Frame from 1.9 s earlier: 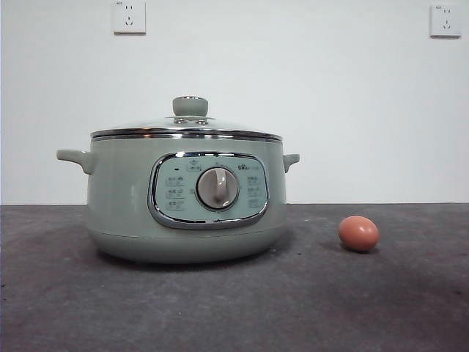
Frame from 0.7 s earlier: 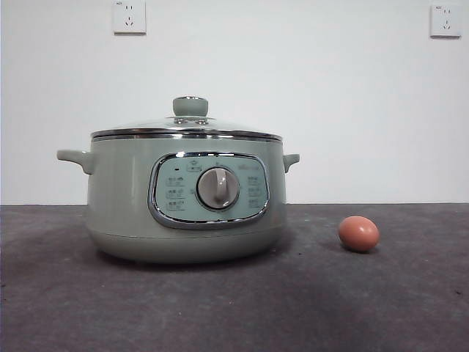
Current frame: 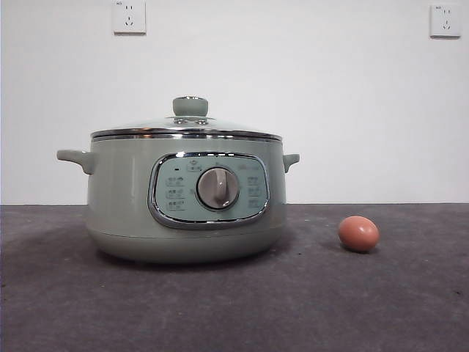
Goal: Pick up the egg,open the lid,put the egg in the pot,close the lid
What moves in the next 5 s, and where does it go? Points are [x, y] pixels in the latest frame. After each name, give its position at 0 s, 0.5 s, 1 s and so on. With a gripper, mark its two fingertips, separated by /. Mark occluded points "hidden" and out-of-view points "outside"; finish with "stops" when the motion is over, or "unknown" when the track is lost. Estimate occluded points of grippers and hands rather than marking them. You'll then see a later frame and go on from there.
glass pot lid: [187, 125] [187, 125] [187, 125] [187, 125] [187, 125] [187, 125] [187, 125] [188, 120] [192, 103] hidden hidden
left gripper: outside outside outside outside [170, 113]/[214, 97] [173, 116]/[215, 105] [177, 112]/[207, 107] [177, 106]/[208, 100] [180, 84]/[211, 78] outside outside

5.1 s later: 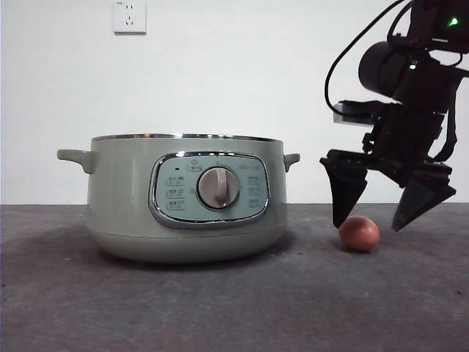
brown egg: [358, 233] [359, 234] [334, 139] [238, 98] hidden hidden hidden hidden hidden hidden hidden
glass pot lid: hidden hidden hidden hidden hidden hidden hidden hidden [140, 37] [179, 101] [188, 123]
left gripper: outside outside outside outside outside outside outside outside outside [170, 83]/[202, 79] [178, 111]/[210, 106]
right gripper: [336, 227]/[395, 230] [341, 233]/[382, 232] [319, 139]/[351, 138] [223, 96]/[254, 99] [172, 152]/[205, 157] [167, 162]/[204, 168] [168, 121]/[207, 128] outside outside outside outside

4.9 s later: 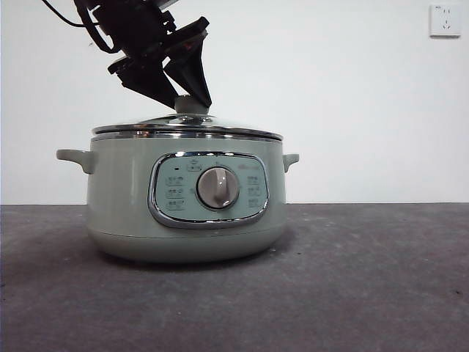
left gripper: [179, 110]/[210, 106] [176, 113]/[210, 106] [164, 93]/[202, 84] [126, 10]/[169, 0] outside outside outside outside outside outside outside

